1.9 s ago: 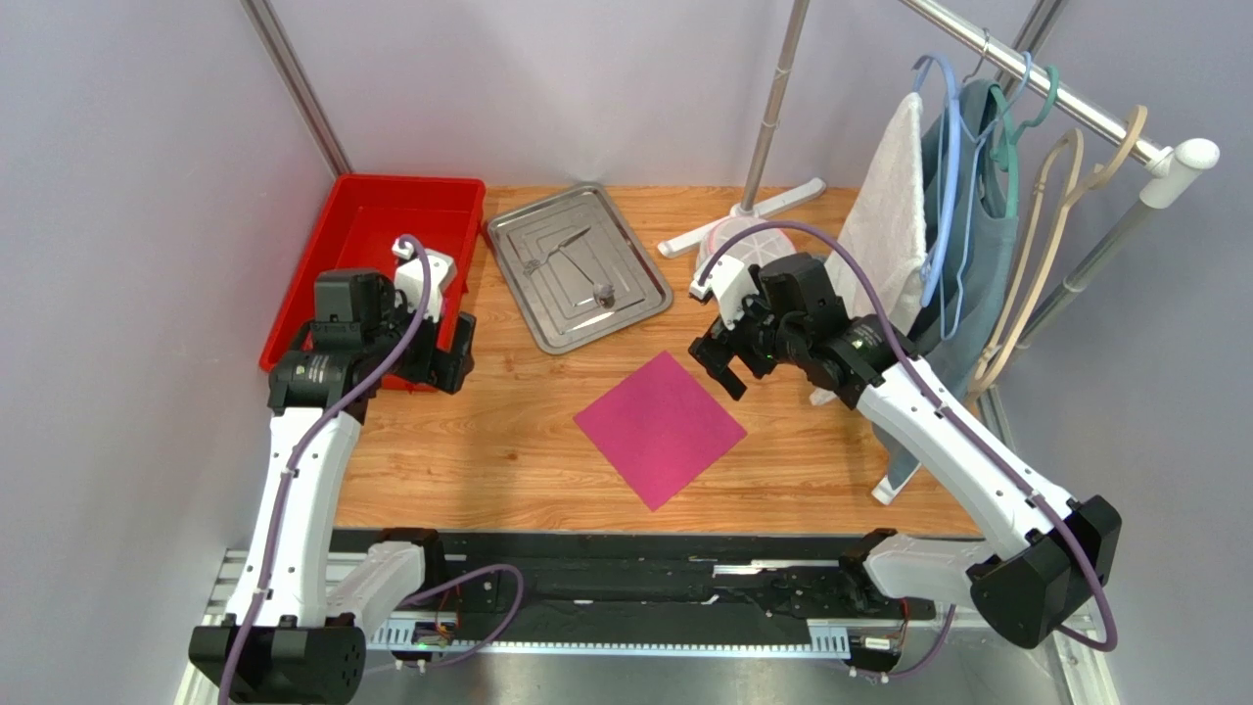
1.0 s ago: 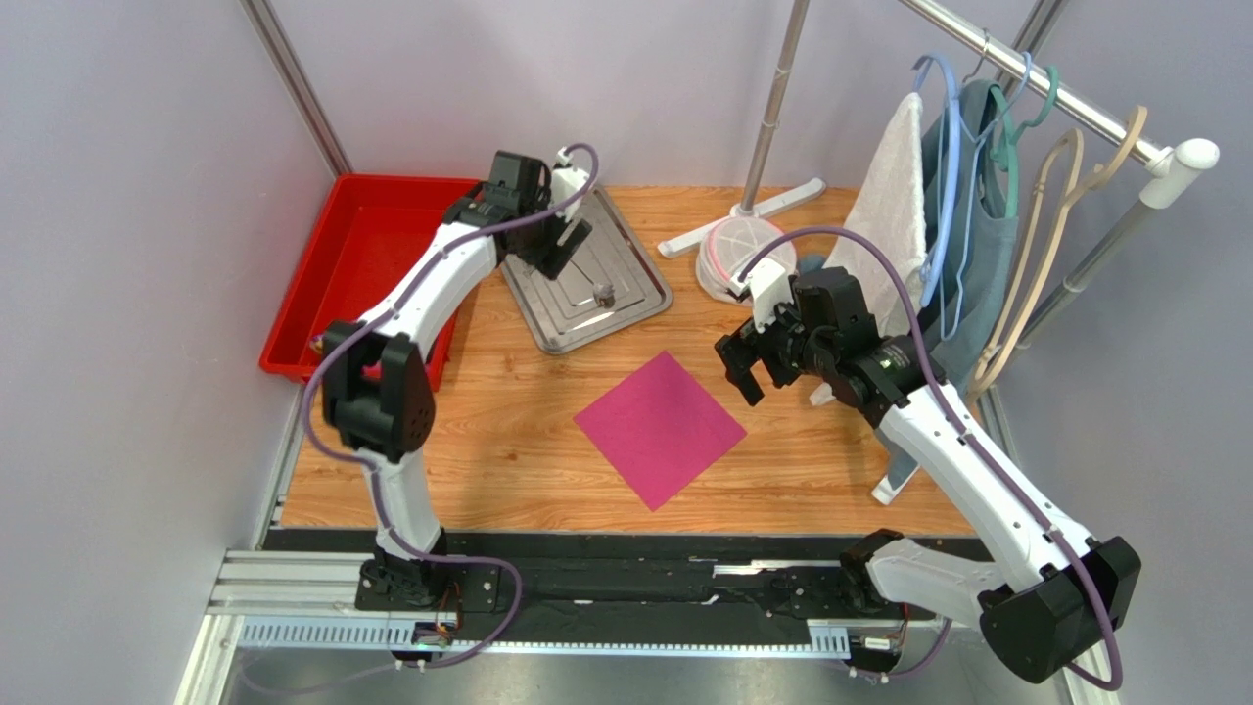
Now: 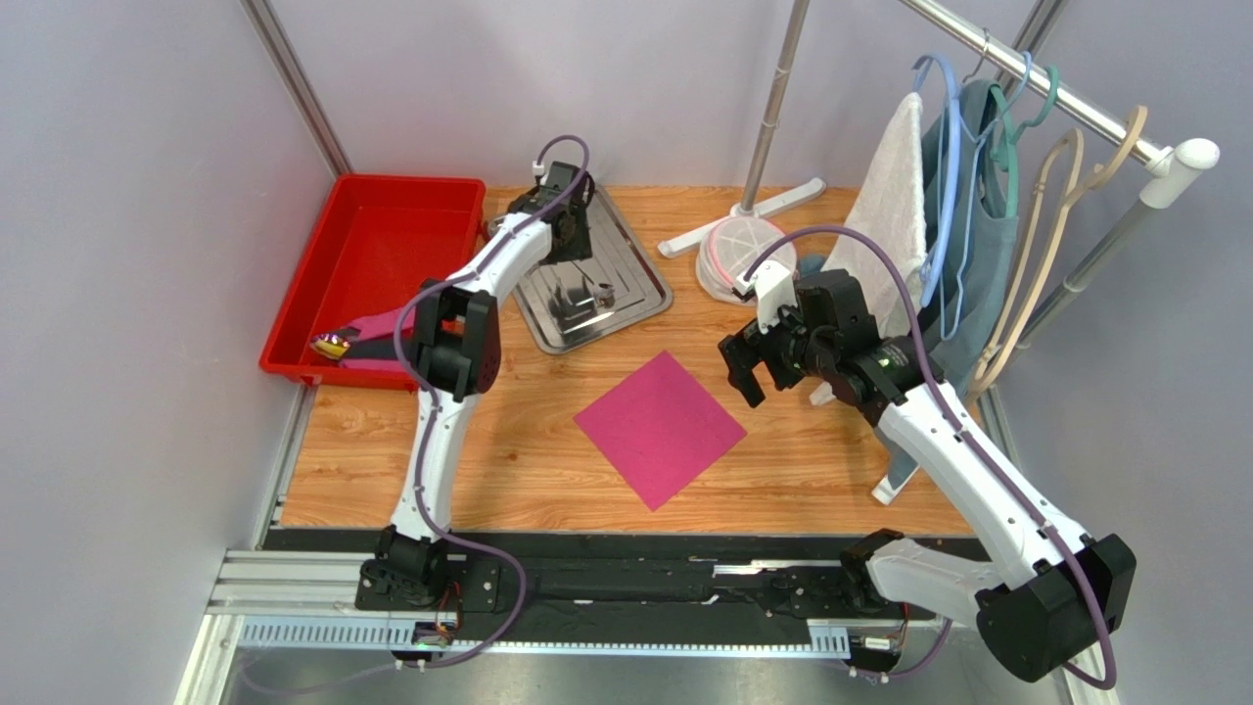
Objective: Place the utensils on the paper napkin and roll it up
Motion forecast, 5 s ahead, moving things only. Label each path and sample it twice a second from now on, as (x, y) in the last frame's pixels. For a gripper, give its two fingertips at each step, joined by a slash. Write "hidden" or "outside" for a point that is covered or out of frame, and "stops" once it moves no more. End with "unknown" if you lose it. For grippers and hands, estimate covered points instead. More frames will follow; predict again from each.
metal spoon: (591, 282) (591, 282) (595, 280) (584, 280) (544, 288) (557, 403) (574, 414) (588, 415) (594, 410) (612, 367) (616, 315)
robot's left gripper: (559, 262)/(582, 258) (574, 263)/(594, 260) (586, 272)/(592, 271) (590, 279)/(590, 279) (571, 267)/(571, 267) (559, 403)/(559, 403) (574, 424)/(574, 424) (586, 412)/(586, 412) (591, 411)/(591, 411) (598, 376)/(585, 399) (560, 281)/(581, 308)
robot's right gripper: (732, 380)/(776, 343) (733, 381)/(778, 345) (736, 379)/(782, 344) (737, 369)/(784, 335) (731, 333)/(778, 296) (701, 376)/(734, 346) (634, 401)/(660, 375) (599, 422)/(610, 409) (596, 432)/(606, 423) (609, 407)/(609, 407) (622, 341)/(622, 341)

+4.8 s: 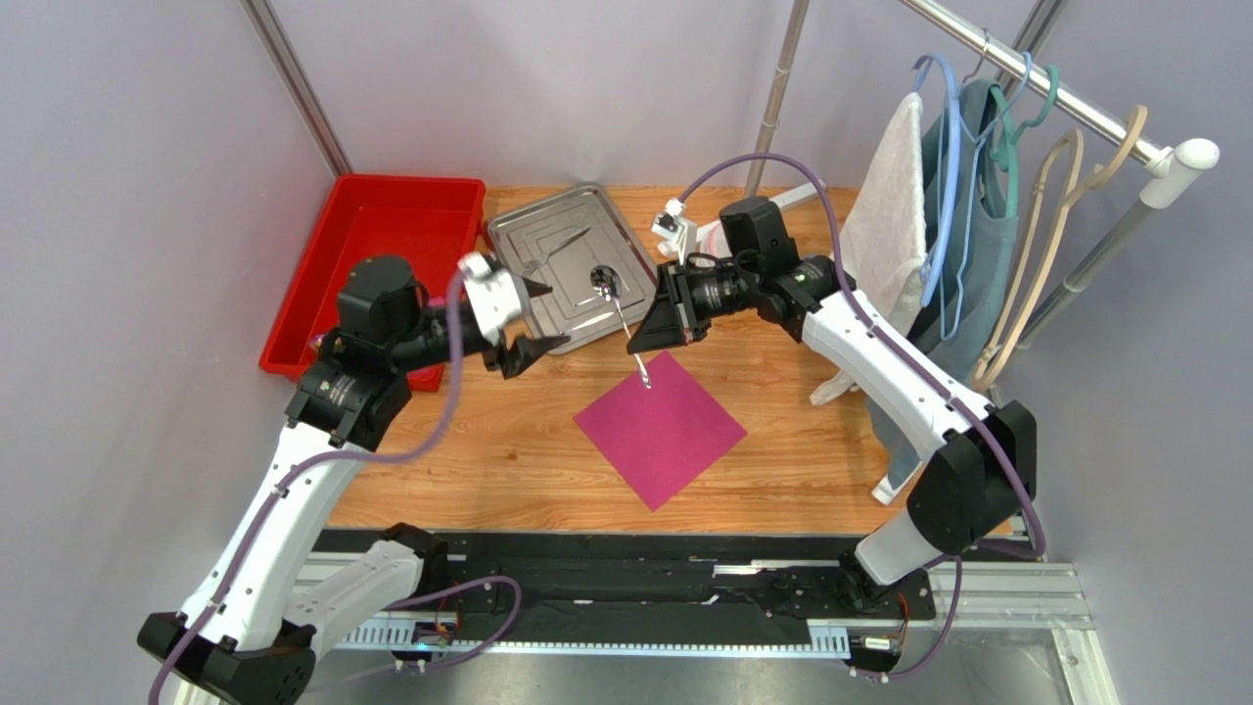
metal spoon: (621, 319) (607, 306) (595, 306) (590, 319) (594, 325) (598, 323) (600, 322) (624, 330) (656, 360) (661, 389) (658, 394)
robot's left gripper: (554, 291)/(571, 337) (582, 296)/(592, 299) (589, 289)/(593, 289) (594, 299)/(594, 299) (593, 307)/(593, 307) (599, 302)/(599, 302) (600, 304)/(600, 304) (576, 326)/(594, 297) (512, 291)/(549, 280) (515, 288)/(553, 280) (523, 289)/(559, 279)
robot's right gripper: (628, 349)/(628, 349) (613, 325)/(613, 325) (593, 340)/(593, 340) (589, 334)/(603, 328) (604, 312)/(623, 305) (597, 322)/(614, 317) (596, 321)/(601, 320) (615, 309)/(615, 309) (667, 386)/(667, 386) (658, 392)/(658, 392) (656, 392)/(656, 392)

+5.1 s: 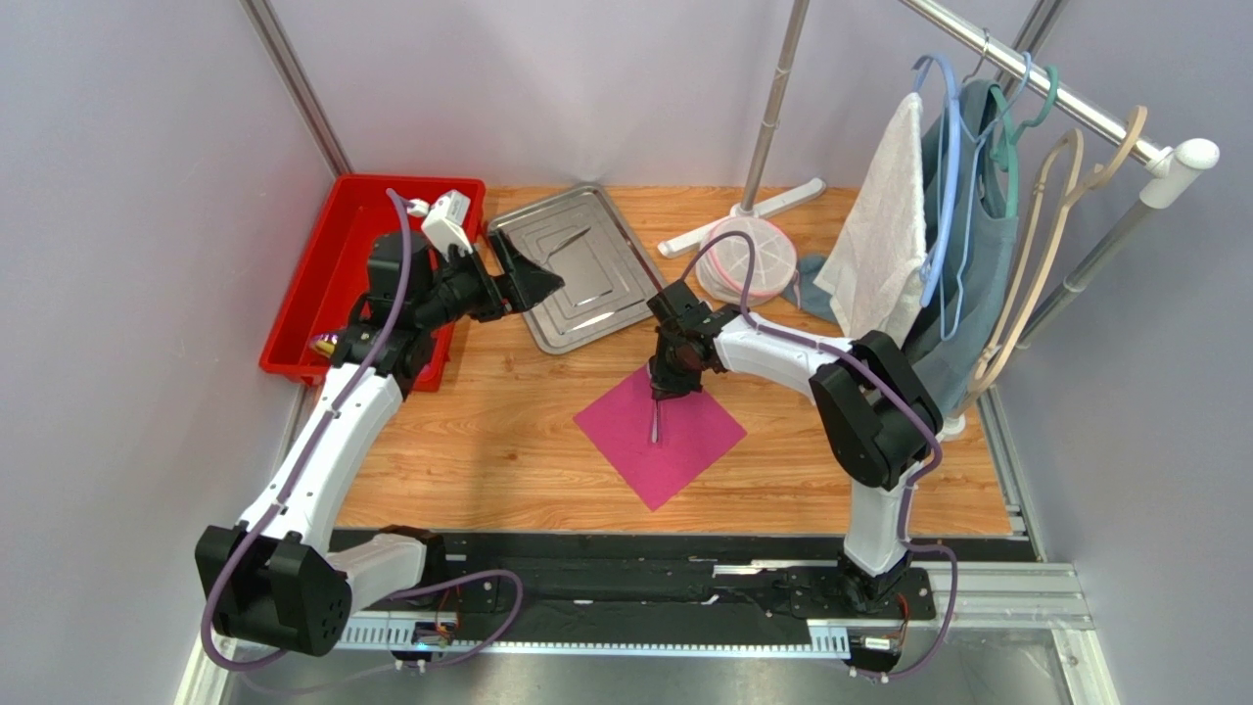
metal fork: (556, 249) (556, 249) (556, 249) (556, 249) (556, 249) (556, 249) (556, 249) (564, 249) (569, 247) (569, 299) (613, 377)
robot's left gripper: (524, 289)/(560, 279) (524, 289)/(560, 279) (524, 288)/(560, 278) (520, 285)/(559, 277) (534, 216)/(566, 222) (538, 233)/(566, 242) (541, 244)/(559, 255) (565, 251)/(565, 251) (565, 263)/(565, 263) (558, 292)/(558, 292) (607, 385)/(607, 385)
robot's right gripper: (657, 395)/(657, 395) (659, 393)/(659, 393) (659, 391)/(663, 392) (654, 387)/(670, 391) (659, 320)/(696, 328) (670, 334)/(704, 343) (680, 324)/(713, 336) (690, 321)/(719, 334) (682, 321)/(705, 330) (675, 301)/(704, 303) (681, 358)/(702, 362)

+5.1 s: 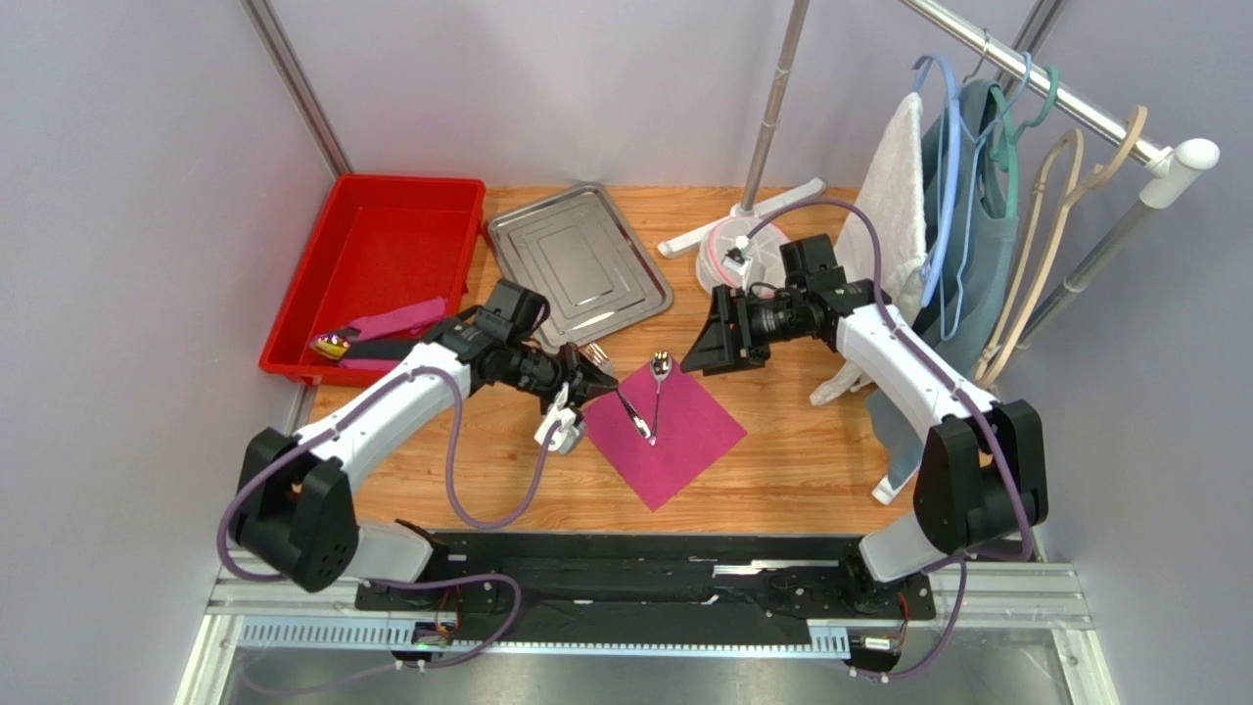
metal fork: (623, 394) (628, 399) (636, 393) (641, 361) (639, 308) (621, 307) (615, 307) (611, 306) (620, 313) (630, 320) (638, 332)
robot's left gripper: (616, 389)/(616, 389) (625, 405)/(625, 405) (624, 401)/(624, 401) (612, 322)/(611, 347) (602, 317)/(614, 314) (614, 291)/(618, 287) (621, 285)/(621, 285) (618, 289)/(618, 289) (626, 294)/(626, 294) (638, 301)/(638, 301) (640, 303)/(642, 300)
robot's right gripper: (681, 368)/(700, 371) (636, 412)/(654, 411) (628, 420)/(628, 420) (658, 345)/(658, 345) (642, 320)/(642, 320) (616, 327)/(616, 327) (615, 322)/(623, 325) (652, 296)/(665, 296) (635, 307)/(651, 307) (628, 315)/(640, 317) (632, 322)/(632, 322)

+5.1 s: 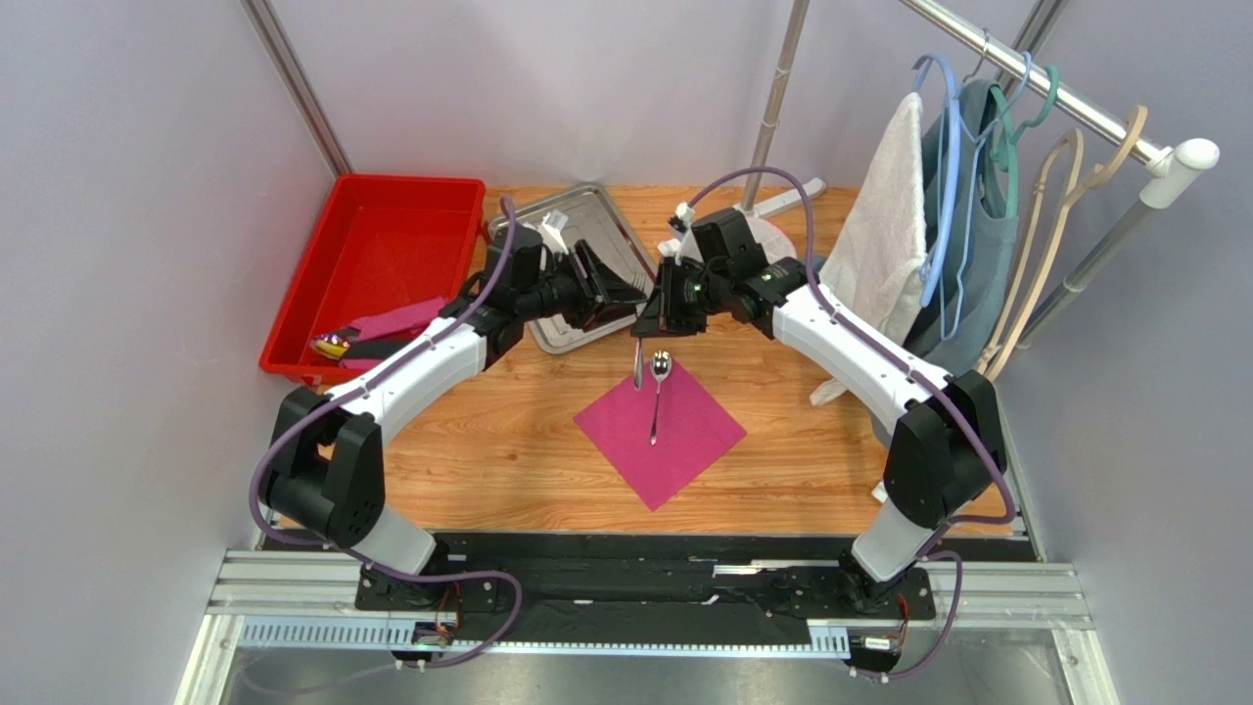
metal fork: (640, 335) (673, 382) (671, 390) (663, 395) (654, 400) stops
robot's left gripper: (631, 308)/(643, 295) (578, 322)/(595, 306) (580, 327)/(598, 311) (580, 328)/(598, 312) (580, 329)/(599, 312) (569, 341)/(592, 357) (605, 358)/(617, 369) (631, 319)/(641, 325) (638, 317)/(641, 322) (648, 347)/(650, 351) (645, 352)/(648, 356)
robot's right gripper: (637, 331)/(637, 331) (673, 380)/(673, 380) (669, 390)/(670, 390) (662, 393)/(664, 393) (659, 394)/(665, 396) (664, 361)/(671, 363) (676, 383)/(683, 384) (687, 373)/(693, 375) (673, 368)/(694, 372) stops

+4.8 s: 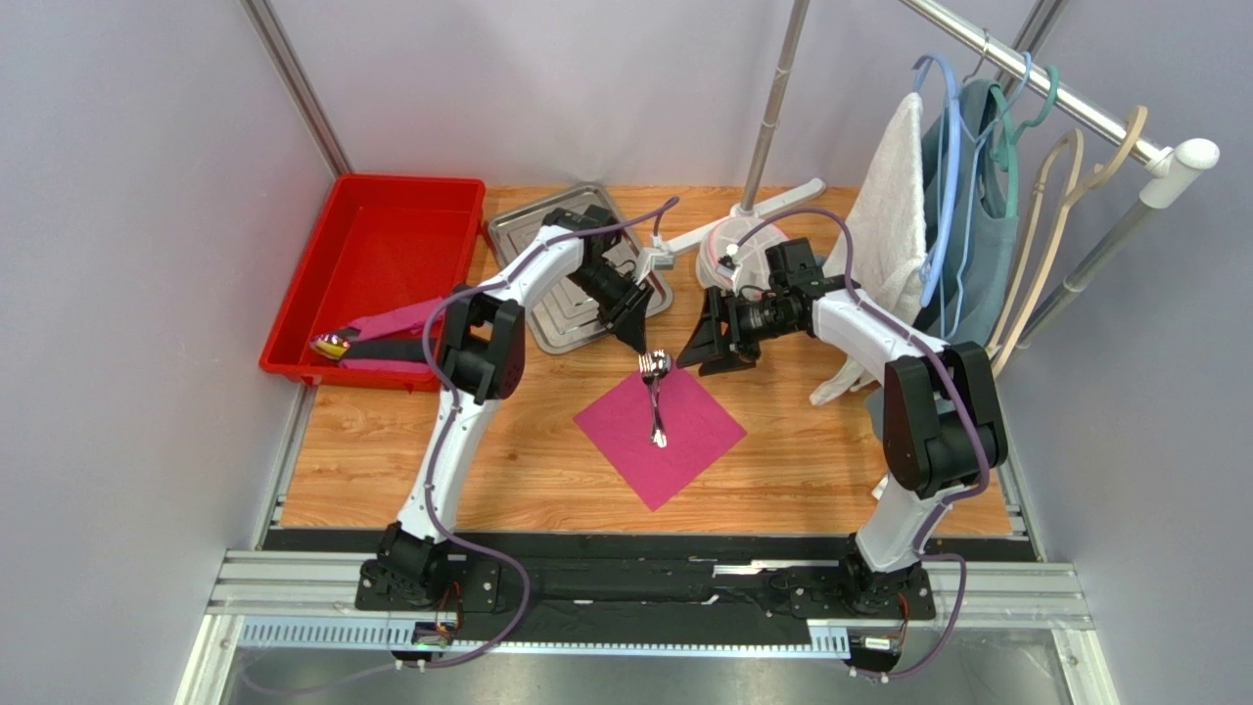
robot's left gripper: (645, 350)/(647, 354) (645, 353)/(647, 356) (647, 355)/(649, 358) (648, 358)/(649, 360) (649, 365)/(649, 365) (647, 350)/(647, 350) (649, 345)/(649, 345) (650, 343)/(650, 343) (649, 343)/(649, 343) (649, 326)/(653, 330) (612, 297)/(626, 299)
robot's right gripper: (679, 363)/(699, 370) (679, 362)/(699, 370) (680, 363)/(700, 372) (681, 362)/(700, 371) (682, 363)/(700, 373) (684, 363)/(699, 371) (652, 396)/(664, 395) (656, 386)/(664, 384) (653, 385)/(654, 385) (663, 375)/(663, 375) (671, 383)/(671, 383)

